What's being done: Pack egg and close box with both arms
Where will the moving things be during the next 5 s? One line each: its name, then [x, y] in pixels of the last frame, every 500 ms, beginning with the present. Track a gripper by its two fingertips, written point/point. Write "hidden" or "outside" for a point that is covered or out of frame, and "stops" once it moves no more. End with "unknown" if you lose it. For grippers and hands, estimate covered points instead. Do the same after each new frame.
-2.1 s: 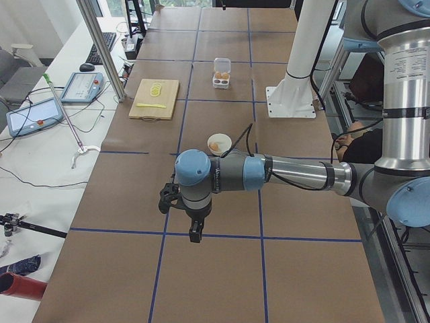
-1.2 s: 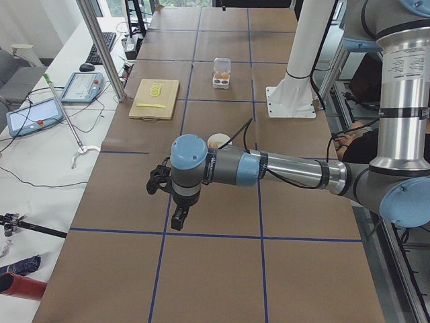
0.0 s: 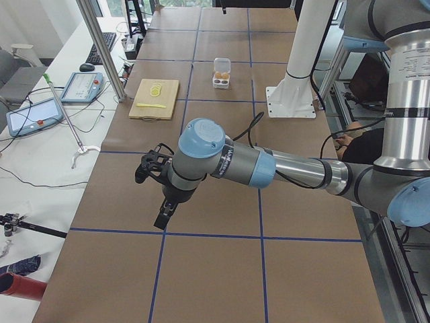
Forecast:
robot's left gripper: [160, 225]/[173, 200] [169, 228]/[180, 203] [169, 220]/[182, 198] [175, 191]/[187, 173] [188, 164]/[200, 150] [204, 149]/[215, 138] [211, 147]/[221, 140] [213, 148]/[222, 143] stops

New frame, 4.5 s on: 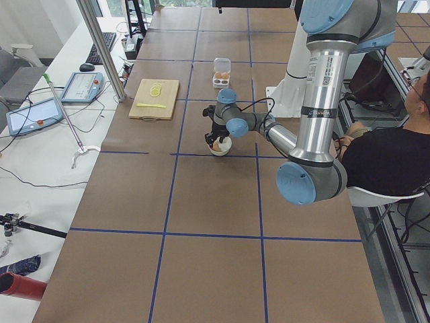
brown egg: [214, 146] [215, 146] [215, 145] [213, 131] [215, 105] hidden hidden hidden hidden hidden hidden
robot's left gripper: [211, 147]/[220, 143] [211, 149]/[220, 145] [211, 149]/[218, 146] [208, 135]/[215, 131] [211, 108]/[216, 103] [218, 90]/[222, 84] [218, 83]/[221, 76] [221, 81]/[224, 74] [223, 81]/[226, 75] [223, 82]/[227, 72] [218, 80]/[223, 67]
robot's right gripper: [221, 15]/[220, 10] [221, 15]/[220, 10] [221, 15]/[220, 10] [221, 14]/[220, 10] [220, 14]/[219, 10] [221, 15]/[219, 12] [221, 16]/[220, 14] [222, 17]/[220, 15] [222, 17]/[220, 15] [222, 18]/[220, 15] [219, 25]/[219, 22]

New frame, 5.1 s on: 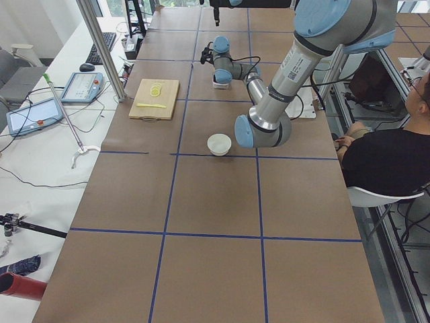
robot's left gripper: [217, 81]/[222, 68] [206, 88]/[213, 74] [197, 95]/[206, 81] [189, 108]/[199, 96] [176, 150]/[190, 139] [171, 196]/[183, 179] [194, 228]/[201, 206] [190, 235]/[198, 212] [191, 240]/[198, 216] stops
robot's right gripper: [218, 27]/[219, 24] [220, 57]/[222, 53] [222, 73]/[226, 68] [210, 52]/[215, 49] [208, 26]/[210, 23] [213, 11]/[213, 7] [218, 6]/[218, 1] stops

